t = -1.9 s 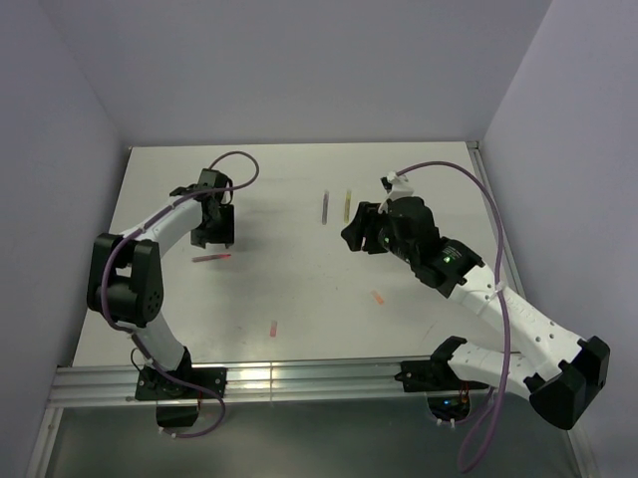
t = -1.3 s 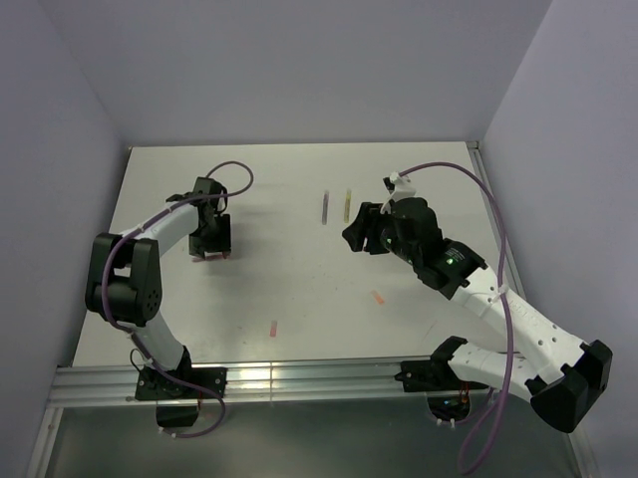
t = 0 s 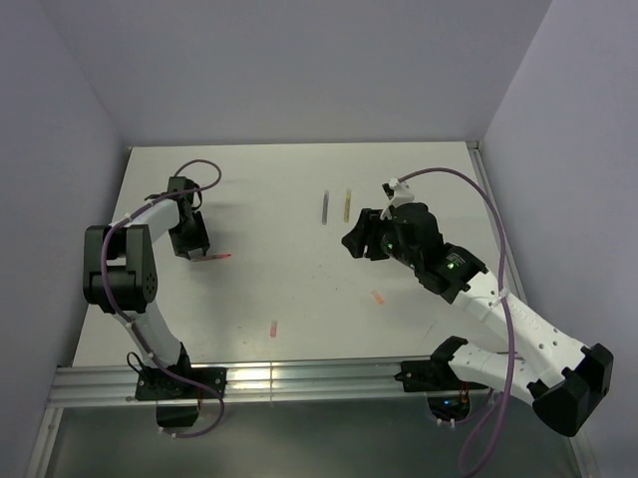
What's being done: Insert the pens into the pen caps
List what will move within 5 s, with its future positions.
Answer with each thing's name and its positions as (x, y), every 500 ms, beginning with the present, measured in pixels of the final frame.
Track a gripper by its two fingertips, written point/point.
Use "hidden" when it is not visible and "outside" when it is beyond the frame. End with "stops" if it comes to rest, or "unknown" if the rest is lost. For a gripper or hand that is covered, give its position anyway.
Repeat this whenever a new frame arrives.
pink pen: (211, 258) (216, 258) (234, 262) (246, 264) (248, 264) (249, 264) (257, 262) (289, 246) (302, 243) (304, 240) (307, 233)
robot's left gripper: (189, 257)/(203, 253) (196, 260)/(201, 257) (221, 272)/(225, 268) (221, 256)/(233, 250) (241, 263)/(254, 261) (243, 264)/(252, 263) (253, 263)/(253, 263) (293, 243)/(293, 243) (306, 243)/(306, 243) (307, 240)/(307, 240) (306, 224)/(306, 224)
robot's right gripper: (344, 238)/(362, 237) (344, 241)/(361, 240) (347, 243)/(364, 242) (347, 244)/(364, 243) (348, 244)/(365, 243) (348, 244)/(364, 244) (348, 244)/(364, 244) (330, 242)/(345, 242) (319, 228)/(331, 229) (310, 227)/(322, 229) (310, 236)/(321, 237)

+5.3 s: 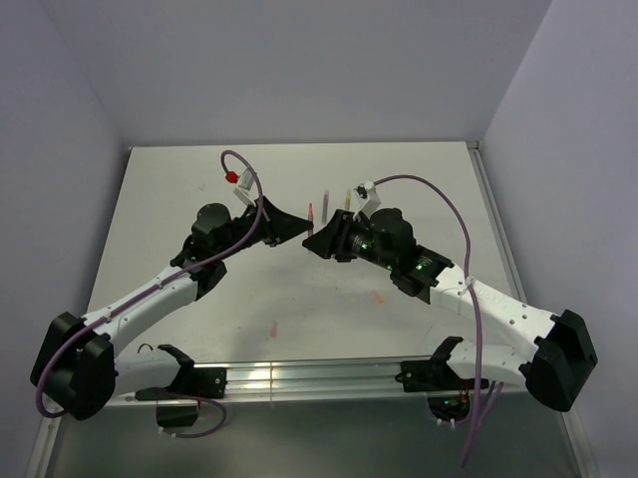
pink pen: (310, 227) (316, 231) (319, 231) (321, 231) (333, 236) (345, 242) (351, 255) (352, 257) (353, 259) (352, 262) (336, 259)
pink pen cap: (273, 329) (273, 329) (273, 329) (273, 329) (273, 329) (273, 329) (273, 329) hidden (273, 329) hidden (287, 213)
robot's left gripper: (311, 223)/(311, 223) (316, 227)/(316, 227) (319, 227)/(319, 227) (320, 229)/(322, 228) (304, 234)/(312, 232) (265, 281)/(275, 277) (261, 322)/(273, 319) (264, 322)/(276, 319) (268, 324)/(279, 323) (282, 322)/(282, 322) (285, 199)/(285, 199)
robot's right gripper: (304, 242)/(315, 242) (303, 242)/(311, 243) (304, 243)/(309, 243) (306, 244)/(308, 244) (314, 244)/(316, 244) (332, 252)/(333, 252) (338, 269)/(340, 268) (338, 270)/(340, 269) (339, 271)/(341, 271) (340, 275)/(342, 275) (325, 273)/(326, 273)

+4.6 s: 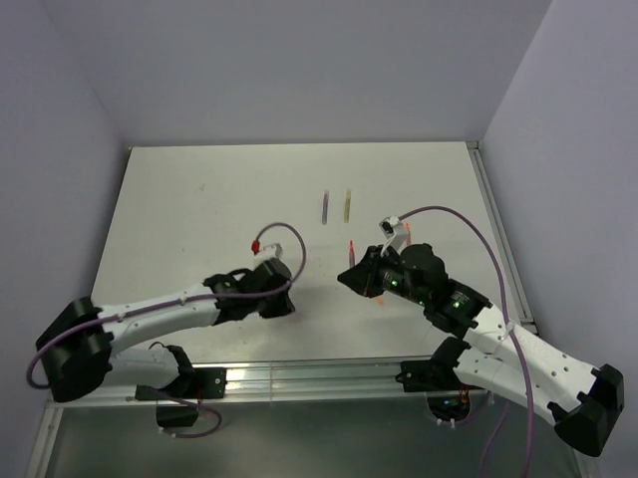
pink pen: (352, 263) (325, 255) (292, 242) (287, 240) (287, 238) (288, 237) (293, 233) (302, 238) (310, 245) (314, 241) (315, 224)
pink pen cap: hidden (286, 211) (285, 205) (284, 204) (284, 204) (286, 206) (291, 210) (298, 215) (306, 220) (310, 216) (313, 200)
robot's left gripper: (292, 306)/(292, 306) (285, 192)/(285, 192) (284, 198)/(284, 198) (284, 197)/(284, 197) (284, 197)/(284, 197) (286, 199)/(286, 199) (291, 202)/(291, 202) (298, 212)/(298, 212) (308, 220)/(308, 220) (308, 219)/(308, 219) (309, 212)/(318, 214)
robot's right gripper: (339, 276)/(341, 275) (314, 270)/(315, 269) (278, 255)/(280, 255) (275, 254)/(276, 254) (275, 252)/(276, 252) (276, 250)/(278, 250) (279, 245)/(281, 245) (292, 250)/(293, 250) (299, 258)/(300, 258) (303, 258)/(305, 258) (303, 232)/(305, 232)

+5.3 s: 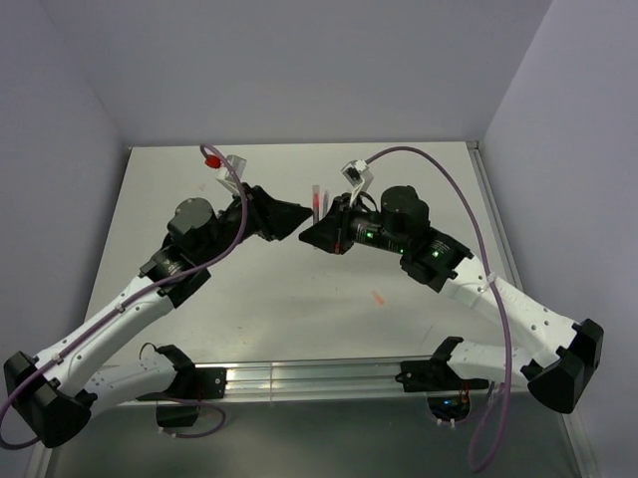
pink pen: (316, 220) (306, 234) (297, 245) (294, 242) (296, 240) (298, 232) (301, 225) (301, 221) (300, 218) stops
pink pen cap: (316, 196) (305, 210) (294, 220) (292, 217) (291, 216) (290, 208) (290, 202) (290, 198) (288, 194) stops
robot's left gripper: (299, 205)/(310, 209) (292, 198)/(302, 204) (296, 202)/(304, 208) (299, 207)/(300, 208) (296, 212)/(297, 213) (299, 203)/(300, 204) (300, 200)/(301, 201) (299, 197)/(300, 197) (298, 195)/(299, 195) stops
robot's right gripper: (300, 234)/(301, 234) (292, 251)/(293, 250) (282, 257)/(284, 256) (280, 250)/(282, 249) (281, 253)/(283, 251) (289, 243)/(291, 242) (292, 239)/(294, 238) (292, 234)/(294, 233) (292, 230)/(294, 229) (291, 228)/(293, 227) (286, 224)/(289, 223)

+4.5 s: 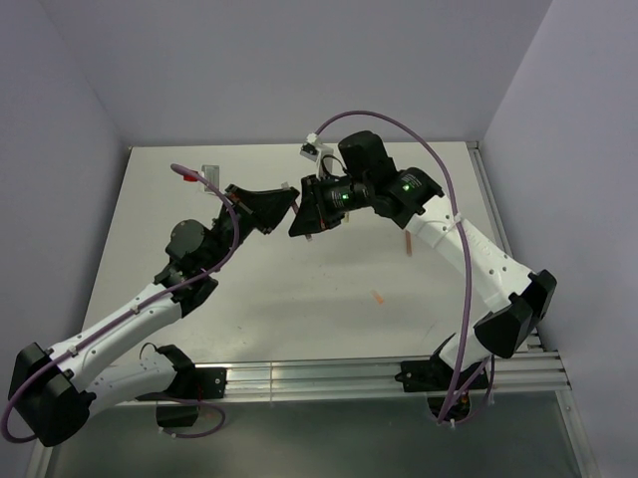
pink pen: (299, 216) (299, 214) (301, 218) (296, 191) (297, 201) (297, 209) stops
pink pen cap: (288, 192) (291, 191) (297, 197) (293, 171) (296, 187) (297, 196) stops
robot's left gripper: (298, 195)/(300, 195) (295, 191)/(296, 191) (304, 201)/(305, 201) (296, 172)/(299, 172) (297, 194)/(299, 194) (298, 193)/(301, 193) (295, 199)/(304, 198) (291, 189)/(302, 188) (277, 186)/(288, 183) (293, 196)/(304, 195) (294, 202)/(304, 200)
robot's right gripper: (290, 228)/(293, 227) (286, 224)/(288, 223) (298, 206)/(308, 202) (329, 217)/(343, 213) (356, 218)/(376, 218) (370, 214)/(398, 220) (374, 215)/(400, 221) (380, 214)/(406, 223) (408, 228)/(425, 239) (412, 221)/(424, 227) (401, 232)/(413, 236)

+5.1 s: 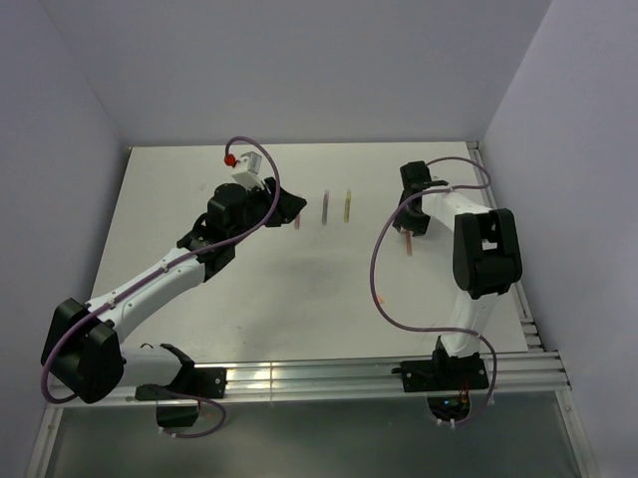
orange pen: (409, 240) (408, 241) (405, 244) (383, 238) (337, 222) (323, 226) (315, 230) (313, 229) (310, 232) (297, 234) (284, 243)
robot's left gripper: (294, 202)/(304, 201) (295, 203)/(305, 202) (297, 205)/(307, 204) (309, 222)/(317, 221) (314, 231)/(320, 231) (313, 236)/(320, 235) (317, 239)/(324, 238) (322, 239)/(324, 239) (319, 240)/(320, 240) (304, 245)/(306, 245) (291, 254)/(293, 255)
robot's right gripper: (401, 231)/(414, 235) (402, 231)/(413, 234) (408, 233)/(409, 233) (390, 225)/(391, 226) (335, 213)/(336, 213) (321, 216)/(322, 217) (314, 219)/(316, 219) (312, 218)/(313, 219) (316, 213)/(328, 216) (364, 245)/(378, 248) (375, 290)/(388, 292)

